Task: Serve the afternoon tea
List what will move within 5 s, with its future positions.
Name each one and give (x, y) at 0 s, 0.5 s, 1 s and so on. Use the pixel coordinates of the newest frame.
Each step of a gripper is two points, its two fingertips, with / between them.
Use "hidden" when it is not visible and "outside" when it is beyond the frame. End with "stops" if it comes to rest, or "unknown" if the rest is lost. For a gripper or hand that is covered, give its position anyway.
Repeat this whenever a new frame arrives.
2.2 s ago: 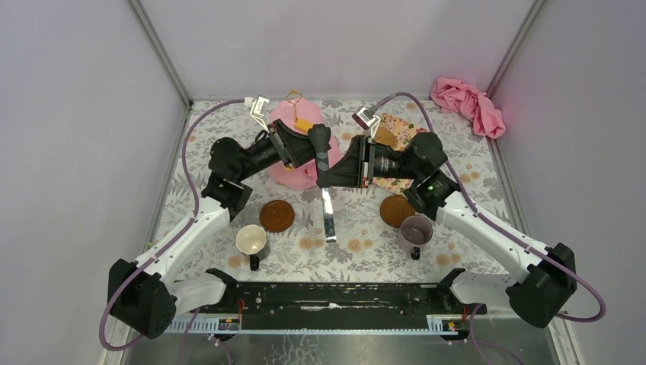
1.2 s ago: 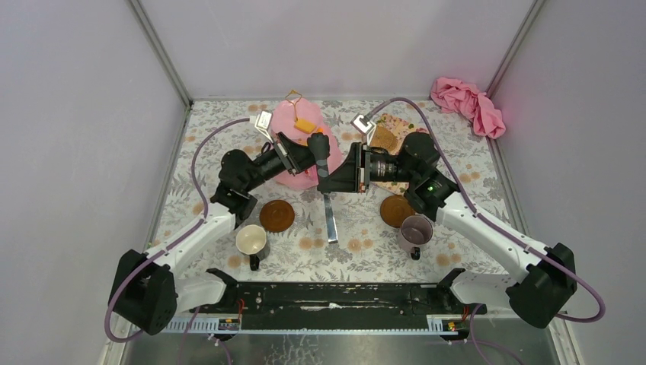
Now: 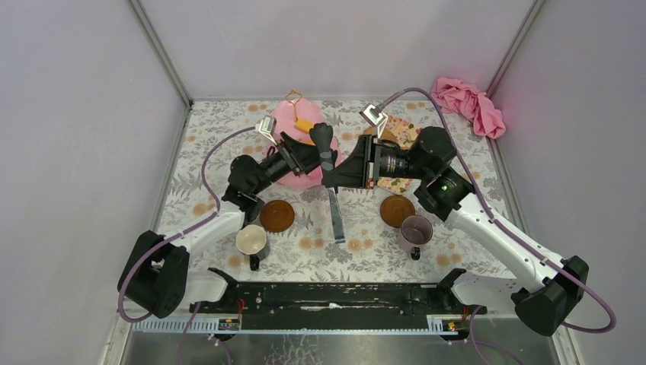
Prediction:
metal tongs with black tips: (330, 181) (335, 189) (339, 192) (346, 190) (352, 207) (355, 218) stops
robot's left gripper: (328, 152)/(329, 147) (325, 140)/(325, 135) (306, 129)/(309, 122) (269, 132)/(281, 126) (264, 140)/(279, 134) (259, 142)/(274, 135) (257, 142)/(273, 136) (249, 142)/(268, 135) (244, 141)/(267, 135) (241, 144)/(264, 138) (242, 148)/(265, 141)
robot's right gripper: (322, 181)/(322, 181) (328, 190)/(328, 189) (331, 193)/(331, 193) (340, 189)/(342, 189) (350, 203)/(352, 203) (348, 219)/(350, 219) (344, 221)/(353, 219) (342, 205)/(355, 201) (339, 161)/(370, 158) (352, 196)/(382, 192) (348, 213)/(376, 209)

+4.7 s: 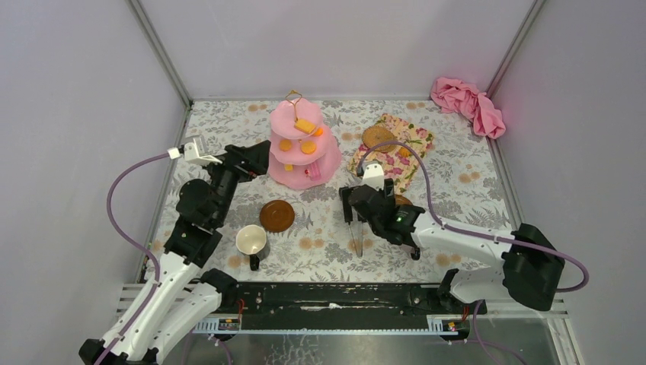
metal tongs with black tips: (355, 219) (355, 219) (355, 219) (356, 219) (357, 219) (357, 214) (357, 203) (367, 169) (355, 174) (352, 178) (349, 183)
robot's left gripper: (244, 147)/(267, 140) (241, 148)/(264, 142) (241, 149)/(264, 143) (242, 150)/(265, 144) (241, 151)/(264, 144) (242, 151)/(265, 144) (241, 148)/(264, 142) (255, 139)/(277, 138) (302, 140)/(323, 142) (323, 146)/(343, 148) (331, 145)/(352, 146)
robot's right gripper: (348, 204)/(377, 199) (344, 218)/(371, 213) (347, 226)/(374, 222) (347, 226)/(368, 223) (352, 225)/(366, 224) (350, 223)/(361, 222) (349, 210)/(361, 209) (361, 173)/(373, 173) (349, 180)/(360, 179) (340, 184)/(350, 182) (340, 189)/(350, 187)

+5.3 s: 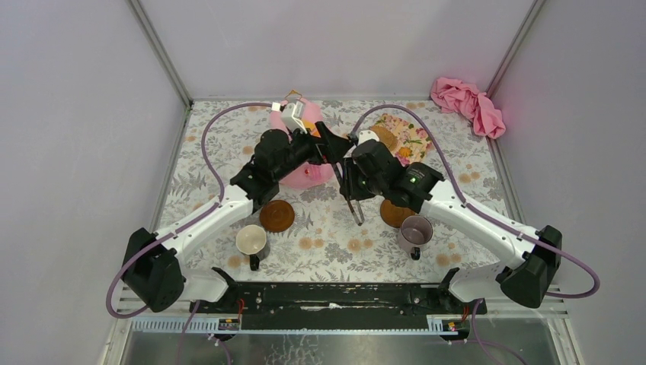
metal tongs with black tips: (347, 186) (352, 184) (357, 183) (361, 182) (366, 181) (385, 171) (405, 160) (406, 162) (408, 164) (407, 159) (408, 155)
robot's left gripper: (331, 142)/(352, 142) (335, 143)/(354, 144) (332, 157)/(351, 159) (329, 156)/(348, 158) (309, 141)/(330, 139) (288, 138)/(307, 135) stops
robot's right gripper: (340, 191)/(349, 189) (337, 195)/(347, 193) (339, 193)/(348, 192) (340, 191)/(347, 190) (351, 187)/(359, 185) (385, 167)/(394, 168) (398, 166)/(409, 168) (403, 169)/(414, 172) (401, 174)/(412, 177) (403, 165)/(413, 167) (405, 164)/(415, 166)

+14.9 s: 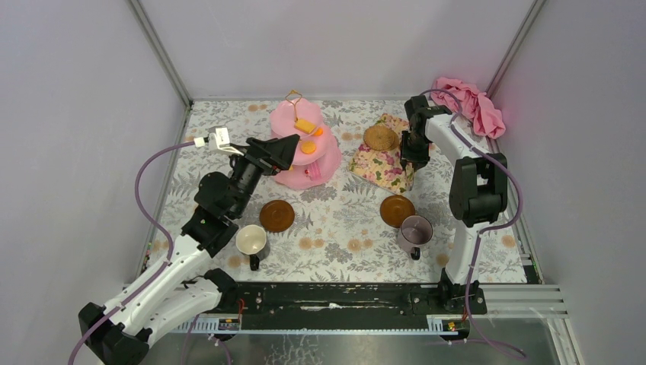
metal tongs with black tips: (409, 159) (409, 159) (408, 158) (407, 157) (407, 156) (407, 156) (407, 156) (408, 154) (411, 149) (398, 148) (379, 150)
robot's right gripper: (404, 169)/(413, 171) (402, 172)/(413, 173) (403, 168)/(413, 170) (401, 167)/(412, 168) (401, 165)/(410, 166) (402, 166)/(409, 167) (402, 165)/(409, 166) (403, 162)/(410, 163) (405, 158)/(412, 159) (396, 155)/(403, 156) (375, 155)/(383, 155)

